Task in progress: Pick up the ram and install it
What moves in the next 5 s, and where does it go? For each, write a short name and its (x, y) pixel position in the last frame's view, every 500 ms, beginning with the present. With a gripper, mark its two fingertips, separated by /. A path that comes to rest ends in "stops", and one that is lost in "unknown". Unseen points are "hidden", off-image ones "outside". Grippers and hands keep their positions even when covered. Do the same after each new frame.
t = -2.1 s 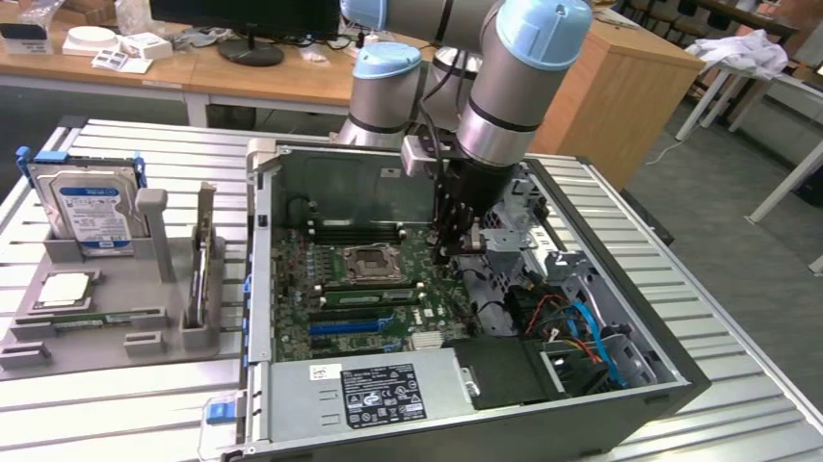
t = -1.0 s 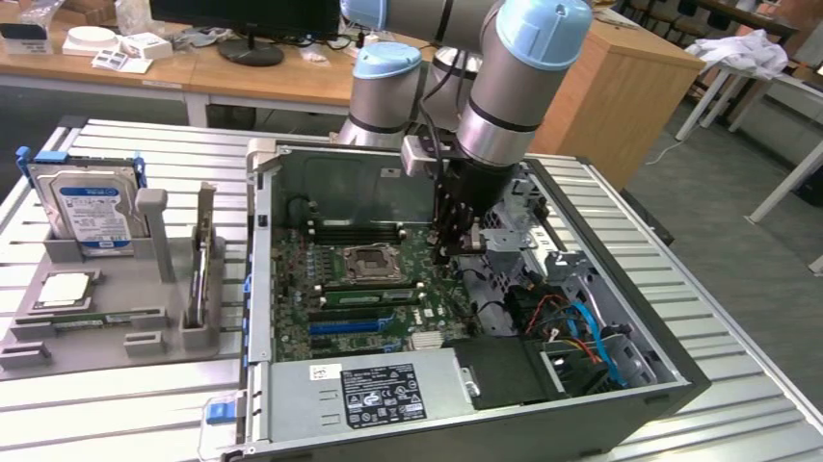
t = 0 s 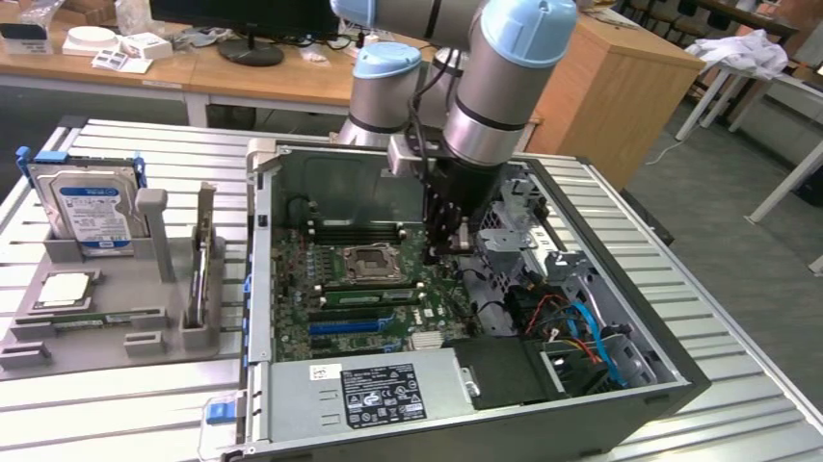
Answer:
gripper: (428, 261)/(428, 262) (419, 261)/(419, 262) (409, 262)/(409, 262) (401, 262)/(401, 262) (394, 262)/(394, 262) (387, 262)/(387, 262) (386, 262)/(386, 262) (386, 261)/(386, 261) (387, 256)/(387, 256) (389, 250)/(389, 250) (391, 244)/(391, 245)

